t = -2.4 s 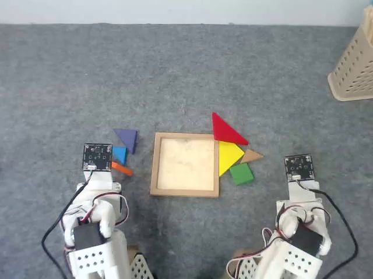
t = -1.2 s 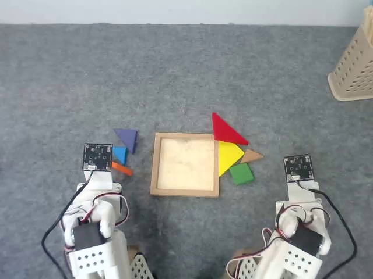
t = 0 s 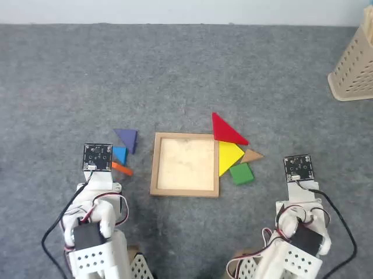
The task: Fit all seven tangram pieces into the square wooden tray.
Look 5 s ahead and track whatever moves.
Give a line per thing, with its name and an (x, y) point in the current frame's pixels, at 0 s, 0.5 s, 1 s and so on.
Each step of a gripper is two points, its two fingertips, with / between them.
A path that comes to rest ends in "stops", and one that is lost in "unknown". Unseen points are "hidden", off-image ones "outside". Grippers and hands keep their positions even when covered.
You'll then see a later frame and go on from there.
large red triangle: (226, 131) (226, 131) (226, 131) (226, 131) (226, 131) hidden hidden hidden (245, 128) (261, 128) (277, 128)
square wooden tray: (185, 164) (185, 164) (185, 164) (185, 164) (185, 164) (186, 164) (186, 163) (193, 158) (200, 153) stops
large yellow triangle: (228, 155) (228, 155) (228, 155) (228, 155) (228, 155) (229, 155) (229, 154) (236, 155) (243, 156) stops
green square: (241, 174) (241, 174) (241, 174) (241, 174) (241, 174) (241, 174) (241, 174) (244, 177) (246, 180) stops
small brown triangle: (251, 156) (251, 156) (251, 156) (251, 156) (251, 156) hidden (251, 156) (258, 159) (266, 163) stops
right gripper: (293, 199)/(299, 198) (291, 199)/(297, 198) (293, 192)/(298, 191) (277, 159)/(285, 155) (228, 130)/(239, 119) (217, 137)/(232, 121) (217, 141)/(231, 125) (227, 135)/(238, 124) (237, 130)/(246, 123) (256, 126)/(264, 122) (276, 123)/(282, 121)

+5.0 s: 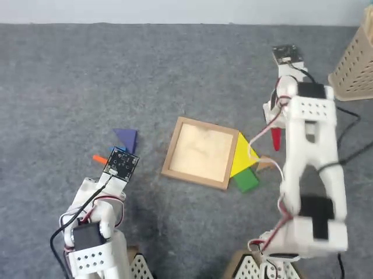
large red triangle: (277, 128) (230, 132) (234, 126) (271, 122) (279, 128) (282, 129) (282, 129) (280, 128) (281, 127) (282, 127) (285, 132)
right gripper: (276, 123)/(282, 121) (230, 132)/(236, 129) (233, 124)/(239, 121) (268, 120)/(276, 117) (276, 126)/(288, 121) (278, 131)/(293, 123) (275, 144)/(294, 129) (274, 140)/(293, 126) (274, 136)/(291, 124) (273, 134)/(289, 123) (275, 133)/(292, 123)

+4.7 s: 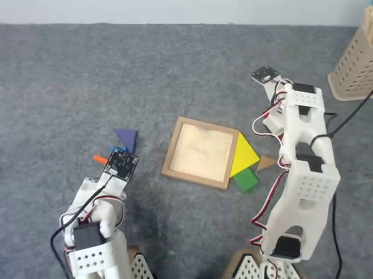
large red triangle: (282, 127) (287, 135) (292, 141) (295, 143) (300, 144) (300, 144) (300, 144) (300, 144) (270, 140) (230, 135) (199, 136)
right gripper: (273, 134)/(289, 123) (277, 133)/(294, 124) (280, 138)/(300, 133) (283, 139)/(305, 138) (286, 145)/(309, 143) (285, 150)/(308, 147) (286, 148)/(308, 146) (287, 146)/(308, 144) (259, 141)/(279, 138) (220, 135)/(239, 130) (190, 135)/(209, 129)

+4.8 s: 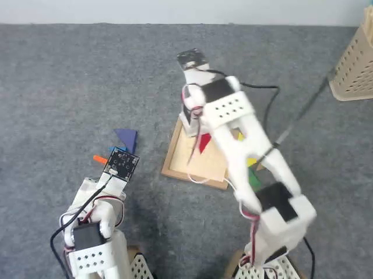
large red triangle: (206, 132) (188, 141) (186, 151) (186, 151) (186, 151) (185, 150) (185, 149) (186, 149) (184, 152) (179, 158) (177, 161)
square wooden tray: (200, 153) (200, 153) (200, 153) (200, 153) (200, 153) (200, 153) (200, 153) (200, 153) (199, 154) (195, 157) (194, 159)
right gripper: (197, 131)/(215, 125) (179, 141)/(199, 136) (169, 153)/(194, 143) (194, 119)/(210, 114) (198, 156)/(207, 149) (192, 158)/(201, 151) (205, 148)/(214, 143) (230, 135)/(239, 133) (225, 140)/(233, 136) (215, 136)/(223, 131) (204, 140)/(213, 135)

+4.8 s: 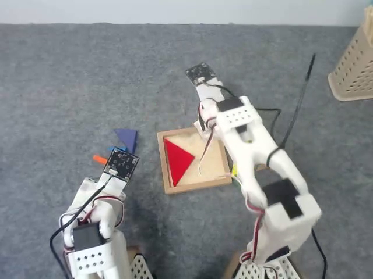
large red triangle: (177, 161) (177, 161) (177, 161) (180, 159) (186, 157) (190, 155) stops
square wooden tray: (194, 159) (194, 159) (194, 159) (197, 157) (203, 154) (208, 153) stops
large yellow triangle: (243, 156) (243, 156) (243, 156) (245, 155) (248, 154) (252, 153) (254, 153) (254, 153) (254, 152) (255, 146) (255, 145)
green square: (246, 180) (246, 180) (246, 180) (249, 180) (253, 182) (256, 183) stops
right gripper: (212, 132)/(221, 127) (193, 153)/(200, 146) (206, 146)/(214, 140) (224, 136)/(232, 132) (230, 136)/(238, 133) (234, 138)/(242, 136) (249, 139)/(257, 137) (260, 142)/(271, 141) (250, 157)/(265, 154) (250, 149)/(267, 145) (248, 137)/(268, 134)

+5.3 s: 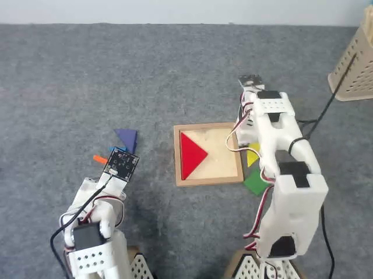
large yellow triangle: (256, 145) (258, 144) (269, 141) (271, 141) (273, 141) (274, 141) (276, 143) (277, 143) (283, 144) stops
right gripper: (244, 146)/(266, 142) (249, 144)/(269, 141) (260, 139)/(280, 138) (261, 139)/(281, 137) (263, 138)/(282, 136) (264, 137)/(284, 135) (264, 142)/(286, 140) (266, 143)/(287, 141) (272, 143)/(292, 142) (274, 142)/(293, 142) (276, 142)/(295, 142)

